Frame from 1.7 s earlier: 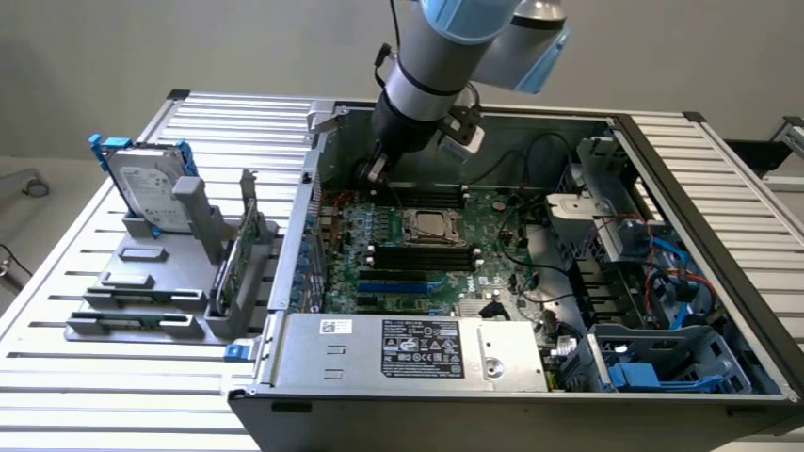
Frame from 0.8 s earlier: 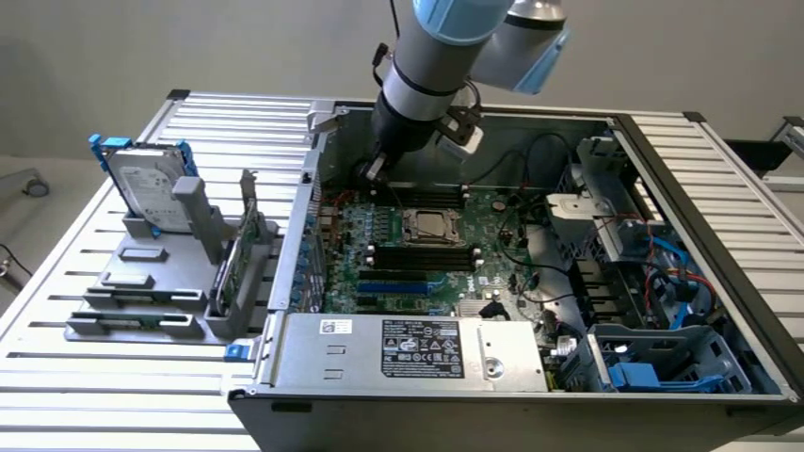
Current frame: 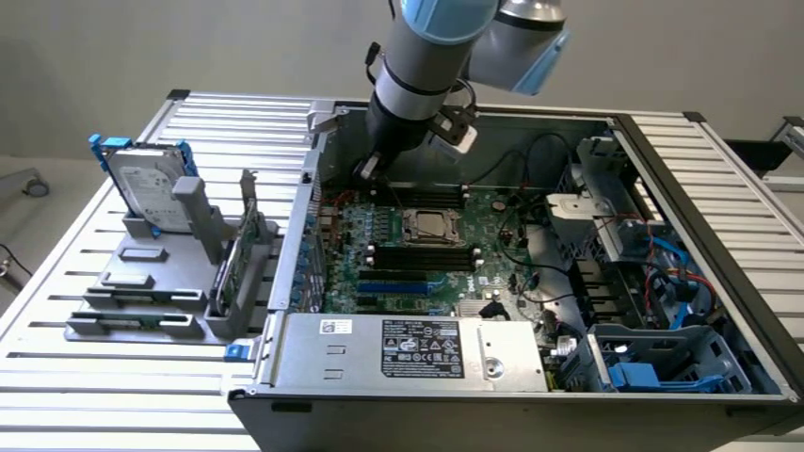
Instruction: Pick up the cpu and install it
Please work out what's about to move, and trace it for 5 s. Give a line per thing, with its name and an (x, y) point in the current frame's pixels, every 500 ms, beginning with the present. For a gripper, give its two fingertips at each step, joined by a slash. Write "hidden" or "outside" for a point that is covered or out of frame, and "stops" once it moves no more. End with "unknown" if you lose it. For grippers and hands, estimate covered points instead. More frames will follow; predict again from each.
metal CPU socket lever: (394, 196) (397, 195) (399, 194) (402, 193) (407, 193) (412, 194) (418, 195) stops
gripper: (375, 180)/(375, 179) (379, 179)/(379, 179) (384, 179)/(384, 178) (391, 178)/(391, 178) (397, 178)/(398, 178) (403, 178)/(403, 178) (407, 179)/(407, 179) (408, 183)/(408, 183) (408, 187)/(408, 187) (408, 192)/(408, 192) (408, 196)/(408, 196)

